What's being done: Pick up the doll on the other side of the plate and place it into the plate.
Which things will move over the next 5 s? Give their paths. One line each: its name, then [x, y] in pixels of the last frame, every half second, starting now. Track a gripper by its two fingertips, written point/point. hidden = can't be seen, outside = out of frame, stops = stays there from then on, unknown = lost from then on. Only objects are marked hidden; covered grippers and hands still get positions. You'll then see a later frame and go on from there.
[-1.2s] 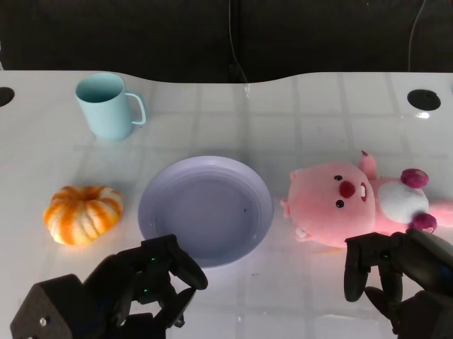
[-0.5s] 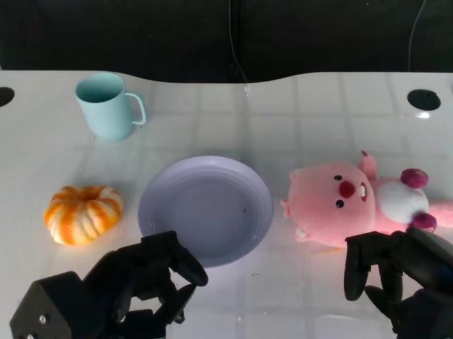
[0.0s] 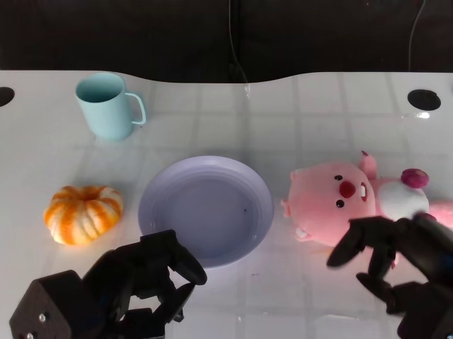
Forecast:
pink plush doll: [358, 203] [358, 203] [359, 204] [358, 198] [355, 188] [350, 184] [345, 174] [318, 149] [245, 151] [194, 171] [192, 183]
left gripper: [202, 281]/[193, 285] [202, 281]/[193, 285] [202, 281]/[193, 285] [202, 283]/[193, 287] [204, 285]/[194, 289] [208, 287]/[198, 290] [210, 288]/[200, 291] [213, 290]/[202, 292] [219, 292]/[209, 296] stops
right gripper: [331, 264]/[359, 276] [346, 171]/[364, 246] [370, 156]/[382, 239] [368, 166]/[381, 226] [364, 166]/[376, 213] [360, 159]/[371, 206] [357, 144]/[368, 195] [330, 111]/[346, 169] [253, 109]/[274, 164] [198, 130]/[221, 178] [201, 142]/[225, 191]

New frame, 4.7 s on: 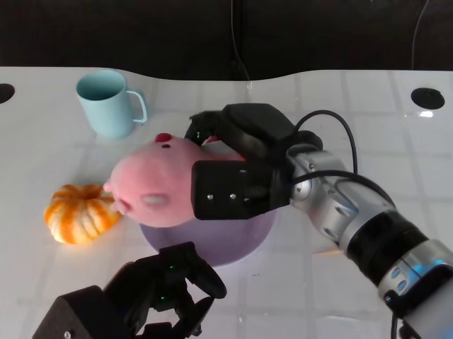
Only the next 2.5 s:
pink plush doll: [186, 178] [196, 187] [206, 195] [210, 198] stops
left gripper: [223, 295]/[212, 298] [221, 294]/[211, 297] [219, 293]/[209, 297] [216, 292]/[206, 296] [212, 291]/[202, 294] [209, 290]/[198, 293]
right gripper: [190, 139]/[213, 184] [208, 144]/[234, 196] [226, 149]/[254, 209] [265, 186]/[293, 231] [319, 246]/[342, 259] [362, 294]/[382, 282]

